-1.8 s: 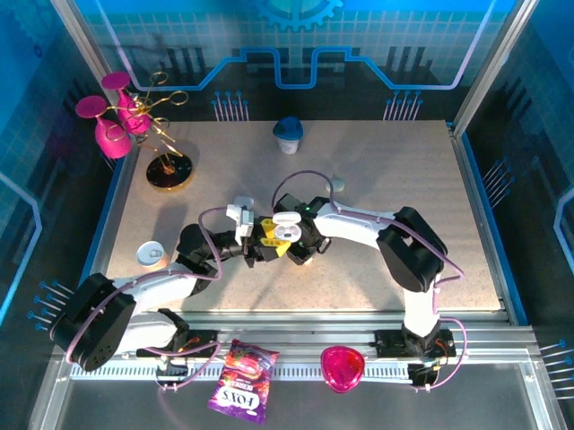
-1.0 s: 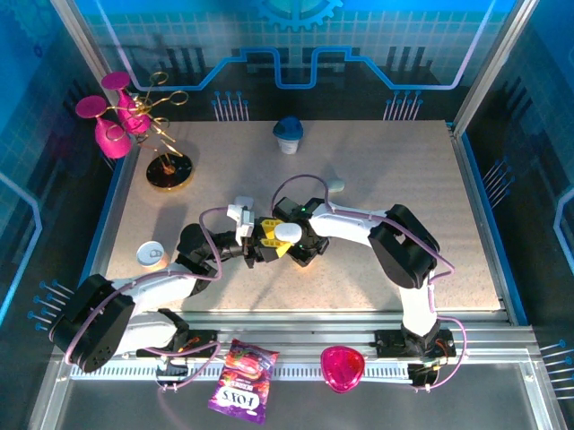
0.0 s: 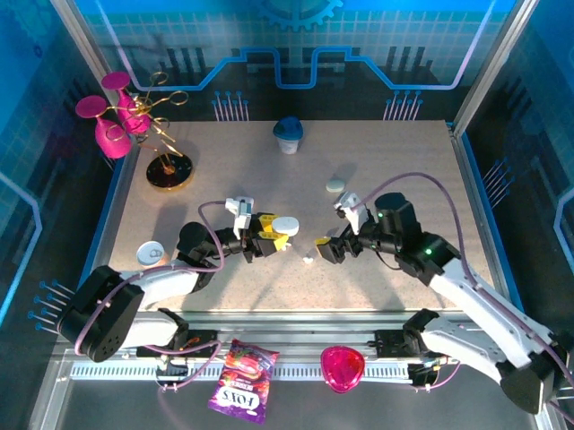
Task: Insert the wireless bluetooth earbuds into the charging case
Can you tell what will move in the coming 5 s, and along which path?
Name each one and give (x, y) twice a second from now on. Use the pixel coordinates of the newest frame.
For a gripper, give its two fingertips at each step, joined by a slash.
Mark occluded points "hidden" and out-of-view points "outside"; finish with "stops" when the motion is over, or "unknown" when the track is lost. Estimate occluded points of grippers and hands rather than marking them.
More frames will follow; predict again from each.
robot's right gripper: (318, 240)/(338, 215) (293, 236)/(306, 204) (293, 228)/(308, 195) (292, 230)/(306, 198) (292, 223)/(308, 195) (294, 208)/(313, 182) (306, 217)/(322, 186) (318, 222)/(336, 214) (298, 251)/(311, 243) (301, 259)/(308, 253) (303, 260)/(307, 257)

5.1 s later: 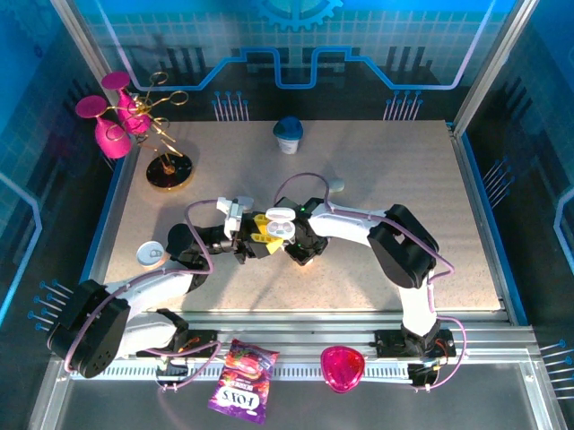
white earbud: (308, 260) hidden (327, 238) (327, 235) (326, 231) (326, 228) (323, 226) (321, 227) (318, 232) (317, 228) (316, 222)
robot's right gripper: (303, 260)/(306, 257) (309, 256)/(312, 254) (325, 231)/(327, 231) (327, 218)/(327, 219) (326, 219)/(326, 221) (325, 219)/(325, 221) (323, 216)/(323, 218) (321, 219)/(321, 220) (317, 226)/(317, 226) (317, 222)/(317, 222) (320, 214)/(320, 214)

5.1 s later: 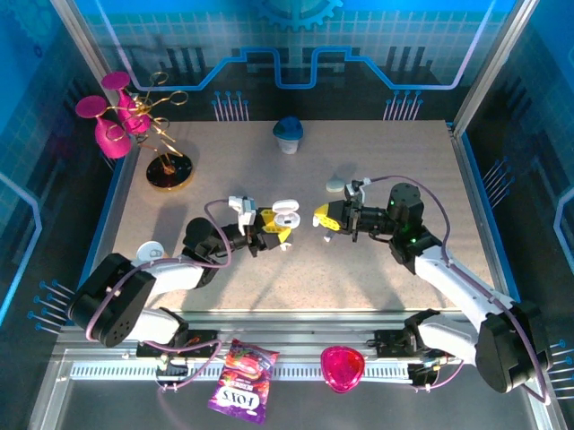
white earbud: (316, 221) (295, 215) (283, 213) (283, 214) (284, 214) (284, 214) (284, 215) (284, 216) (283, 216) hidden (287, 213)
robot's right gripper: (317, 214)/(317, 214) (300, 205)/(300, 205) (289, 211)/(289, 211) (287, 209)/(287, 209) (286, 206)/(286, 206) (286, 206)/(287, 206) (286, 206)/(288, 206) (284, 206)/(287, 207) (282, 207)/(287, 207) (279, 216)/(290, 212) (294, 221)/(318, 207)

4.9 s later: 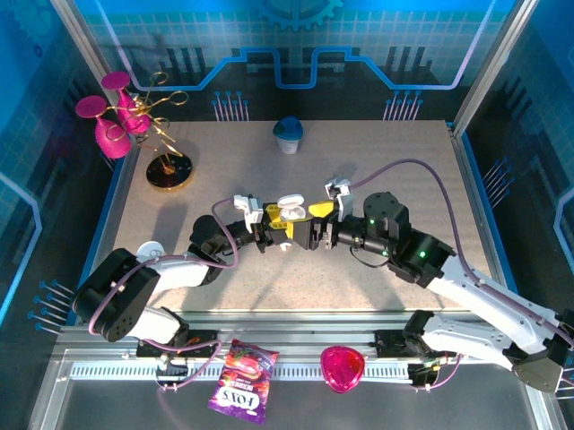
robot's right gripper: (290, 222)/(310, 210) (289, 219)/(316, 203) (287, 217)/(314, 204) (286, 216)/(312, 204) (288, 210)/(314, 200) (284, 215)/(309, 202) (285, 216)/(311, 203) (288, 210)/(314, 198) (294, 210)/(320, 198) (284, 218)/(298, 209) (280, 213)/(293, 206)

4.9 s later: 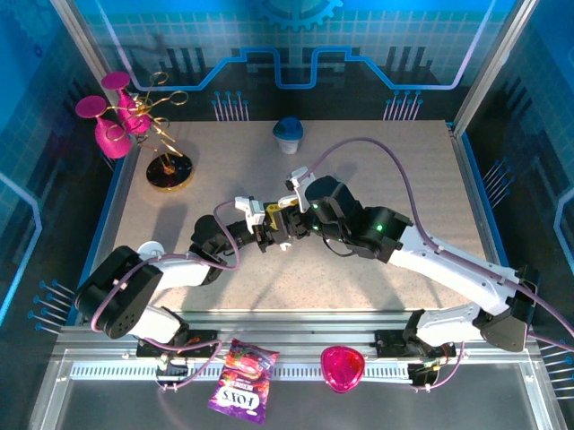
white earbud: hidden hidden hidden hidden hidden (361, 266) (357, 272) (353, 280) (351, 285) hidden hidden
robot's right gripper: (278, 213)/(292, 205) (283, 216)/(292, 211) (284, 212)/(290, 209) (288, 211)/(291, 210) (317, 217)/(319, 216) (352, 257)/(354, 257) (349, 272)/(353, 272) (336, 255)/(349, 255) (348, 282)/(364, 282) (336, 289)/(351, 290) (339, 288)/(354, 288)

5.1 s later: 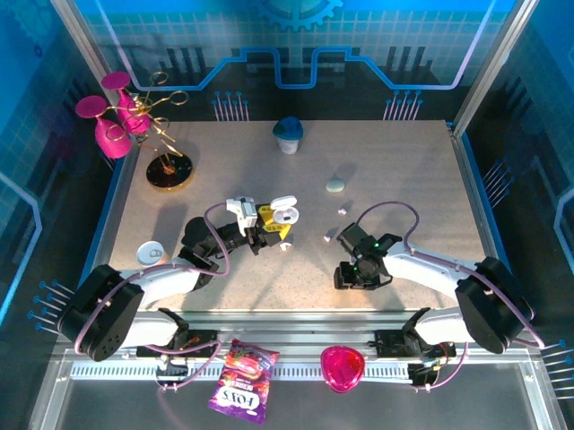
white charging case: (285, 211) (285, 211) (285, 211) (286, 210) (288, 211) (296, 215) (303, 219) (307, 220) hidden hidden hidden
robot's left gripper: (285, 212)/(289, 223) (285, 211)/(289, 222) (286, 211)/(289, 222) (287, 210)/(290, 221) (287, 210)/(291, 221) (292, 213)/(296, 223) (301, 220)/(305, 230) (305, 219)/(309, 229) stops
robot's right gripper: (341, 285)/(356, 286) (341, 277)/(356, 277) (350, 274)/(359, 276) (351, 275)/(358, 276) (353, 275)/(356, 276) (345, 248)/(349, 248) (313, 222)/(316, 221) (304, 219)/(307, 219) stops

